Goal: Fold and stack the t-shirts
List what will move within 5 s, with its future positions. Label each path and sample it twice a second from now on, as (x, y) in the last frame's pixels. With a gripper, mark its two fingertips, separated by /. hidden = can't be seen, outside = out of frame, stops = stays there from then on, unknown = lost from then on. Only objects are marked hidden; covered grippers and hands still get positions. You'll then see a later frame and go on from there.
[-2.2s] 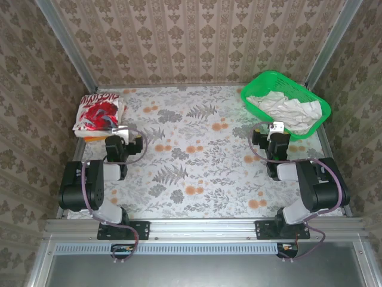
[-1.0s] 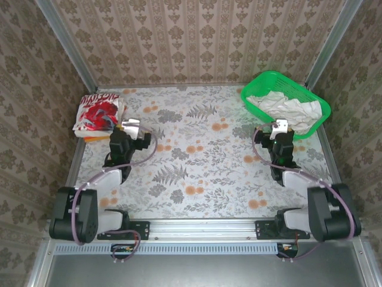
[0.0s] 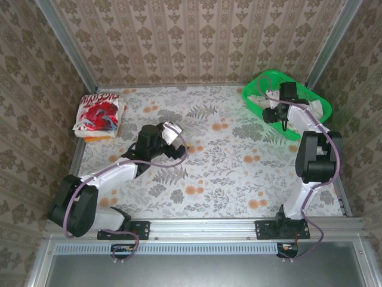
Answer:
white t-shirt: (289, 111) (293, 112) (299, 112) (306, 112) (302, 112) (300, 111) (300, 110) (293, 106) (289, 94) (247, 106) (205, 118)
green plastic basket: (286, 104) (292, 105) (301, 104) (309, 103) stops
robot's left gripper: (172, 128)/(187, 143) (172, 129)/(187, 144) (177, 132)/(191, 147) (182, 133)/(196, 148) (184, 132)/(198, 148) (188, 131)/(202, 148) (189, 130)/(203, 147) (187, 127)/(202, 142) (184, 126)/(200, 138) (178, 124)/(194, 136) (168, 125)/(185, 135)
robot's right gripper: (266, 117)/(274, 115) (267, 114)/(270, 113) (269, 108)/(272, 107) (278, 102)/(282, 102) (282, 93)/(299, 96) (287, 109)/(301, 115) (296, 109)/(296, 109) (301, 80)/(302, 80) (301, 55)/(302, 55) (264, 26)/(264, 26) (222, 61)/(228, 61)

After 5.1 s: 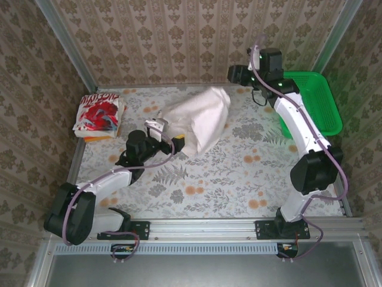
white t-shirt: (197, 120) (202, 127) (202, 127) (202, 122) (202, 114) (202, 107) (195, 78) (186, 52) (196, 93) (206, 133) (205, 133)
robot's left gripper: (167, 126)/(183, 135) (151, 140)/(168, 135) (160, 140)/(173, 132) (172, 128)/(172, 128) (149, 101)/(149, 101) (132, 78)/(132, 78) (133, 62)/(133, 62) (111, 17)/(111, 17) (147, 123)/(147, 123) (140, 157)/(158, 154) (108, 157)/(122, 141)
robot's right gripper: (230, 71)/(241, 72) (213, 123)/(229, 121) (205, 146)/(220, 142) (213, 148)/(213, 147) (236, 93)/(236, 93) (252, 70)/(252, 70) (238, 53)/(238, 53) outside (230, 121)/(231, 120) (222, 143)/(237, 138) (163, 159)/(174, 150)

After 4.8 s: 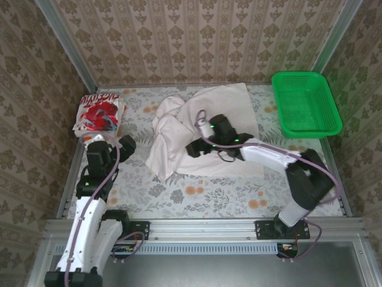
white t-shirt: (205, 133) (205, 133) (205, 133) (205, 135) (205, 136) (203, 137) (199, 139) (198, 138) (196, 137) (195, 136) (193, 138)
robot's left gripper: (112, 151)/(129, 139) (110, 159)/(124, 143) (120, 158)/(135, 144) (132, 163)/(145, 148) (147, 159)/(155, 146) (141, 151)/(141, 151) (135, 169)/(135, 168) (137, 158)/(137, 158) (130, 154)/(140, 143) (148, 167)/(157, 162) (147, 182)/(148, 182)
robot's right gripper: (188, 148)/(201, 140) (161, 160)/(167, 155) (163, 164)/(163, 164) (170, 180)/(173, 174) (186, 162)/(195, 155) (230, 147)/(244, 148) (233, 154)/(246, 156) (231, 137)/(239, 139) (232, 136)/(243, 140) (232, 138)/(243, 142) (230, 140)/(241, 143)

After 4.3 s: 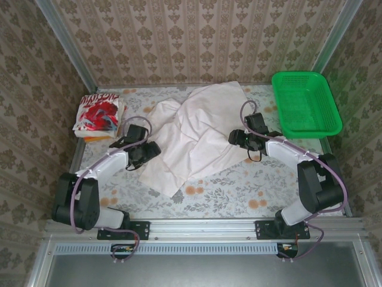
robot's left gripper: (142, 160)/(156, 152) (149, 177)/(150, 176) (144, 198)/(144, 197) (129, 183)/(139, 171) (129, 169)/(140, 159) (142, 172)/(149, 166) (144, 173)/(145, 172) (140, 175)/(140, 175) (129, 169)/(132, 165) (132, 182)/(143, 172) (136, 182)/(136, 181)
robot's right gripper: (232, 138)/(243, 142) (230, 139)/(241, 142) (230, 141)/(241, 145) (228, 141)/(239, 144) (229, 139)/(240, 142) (229, 139)/(240, 143) (229, 139)/(240, 143) (250, 137)/(261, 142) (251, 144)/(263, 149) stops

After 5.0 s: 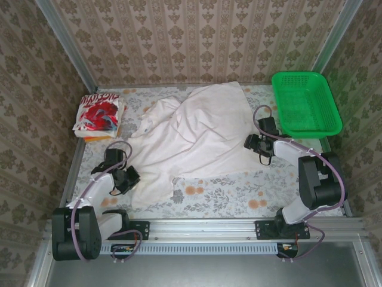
white t-shirt: (193, 141) (193, 140) (193, 140) (193, 140) (193, 140) (193, 141) (193, 138) (191, 120) (194, 127) (193, 122) (186, 46)
robot's left gripper: (136, 182)/(136, 182) (125, 182)/(136, 172) (124, 179)/(135, 172) (133, 173)/(133, 173) (130, 177)/(130, 177) (130, 180)/(130, 180) (130, 178)/(130, 178) (104, 126)/(104, 126) (88, 91)/(88, 91) (114, 79)/(114, 79) (90, 10)/(90, 10)
robot's right gripper: (249, 144)/(260, 149) (248, 145)/(259, 150) (248, 145)/(258, 150) (248, 147)/(259, 152) (260, 152)/(271, 157) (260, 162)/(270, 166) (263, 163)/(263, 163) (277, 115)/(277, 115) (292, 82)/(293, 82) (264, 72)/(264, 72) outside

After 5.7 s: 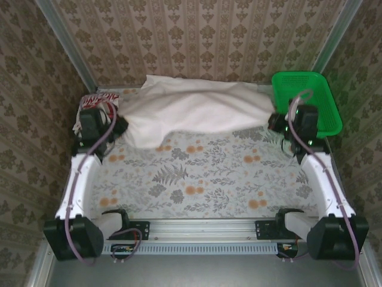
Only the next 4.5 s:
white t-shirt: (196, 109) (191, 133) (191, 135) (190, 130) (191, 125) (191, 124) (191, 123) (192, 124) (193, 126) (194, 128)
robot's left gripper: (125, 120)/(125, 120) (125, 162)/(126, 162) (125, 172)/(125, 172) (122, 159)/(122, 159) (122, 144)/(122, 144) (123, 138)/(123, 138) (125, 136)/(126, 136) (123, 134)/(129, 131) (128, 132)/(144, 124) (133, 149)/(148, 140)
robot's right gripper: (272, 116)/(272, 116) (268, 162)/(268, 162) (270, 176)/(270, 176) (271, 158)/(271, 158) (268, 144)/(268, 144) (265, 138)/(265, 138) (264, 136)/(264, 137) (260, 130)/(265, 134) (244, 127)/(257, 133) (239, 143)/(252, 148)

